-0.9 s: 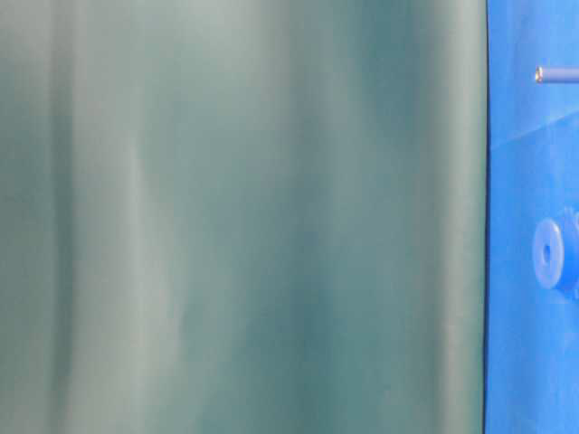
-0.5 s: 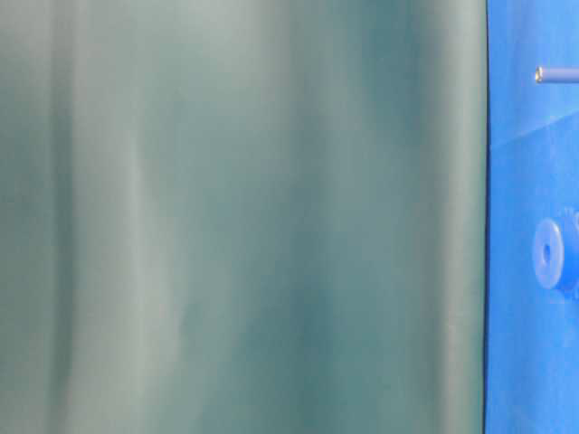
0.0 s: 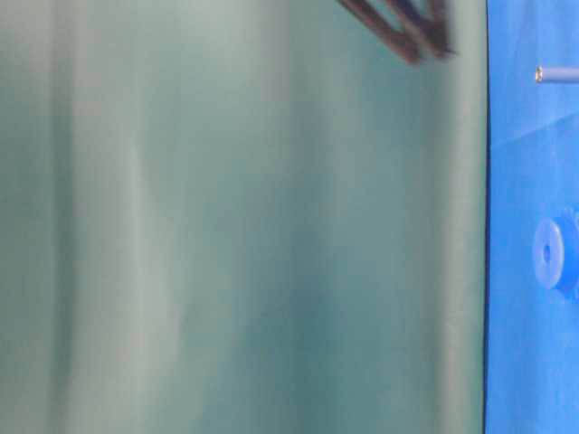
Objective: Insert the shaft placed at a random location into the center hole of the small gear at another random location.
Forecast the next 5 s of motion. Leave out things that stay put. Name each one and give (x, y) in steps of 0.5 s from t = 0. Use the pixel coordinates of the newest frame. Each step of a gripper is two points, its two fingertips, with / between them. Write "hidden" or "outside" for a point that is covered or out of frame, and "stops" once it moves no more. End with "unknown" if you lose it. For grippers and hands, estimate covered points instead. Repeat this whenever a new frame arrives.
light blue shaft with metal tip: (574, 75) (574, 75) (574, 75) (559, 74) (496, 83) (495, 145) (494, 207) (506, 256) (542, 254) (566, 253) (571, 253)
black robot gripper: (447, 55)/(416, 61) (551, 84)/(513, 82) (550, 83)/(531, 84) (533, 82)/(522, 84) (470, 91)/(461, 94) (468, 154)/(461, 154) (466, 217)/(461, 214) (478, 269)/(475, 263) (515, 268)/(510, 262) (538, 267)/(534, 261) (544, 265)/(534, 261)

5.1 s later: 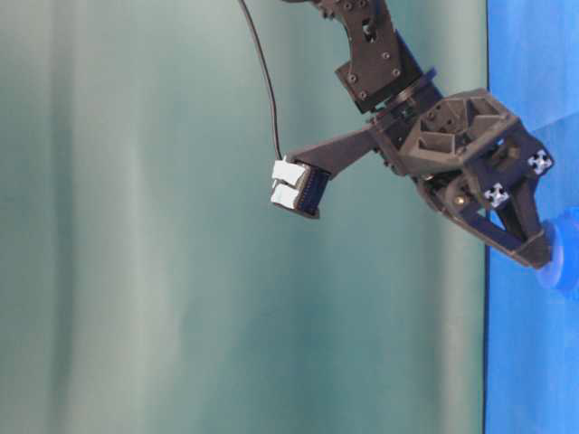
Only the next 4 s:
black robot gripper: (545, 265)/(533, 261) (500, 274)/(480, 259) (406, 237)/(399, 226) (390, 108)/(373, 113) (341, 39)/(328, 53) (330, 27)/(318, 44) (331, 27)/(318, 44) (339, 27)/(326, 44) (349, 26)/(335, 44)

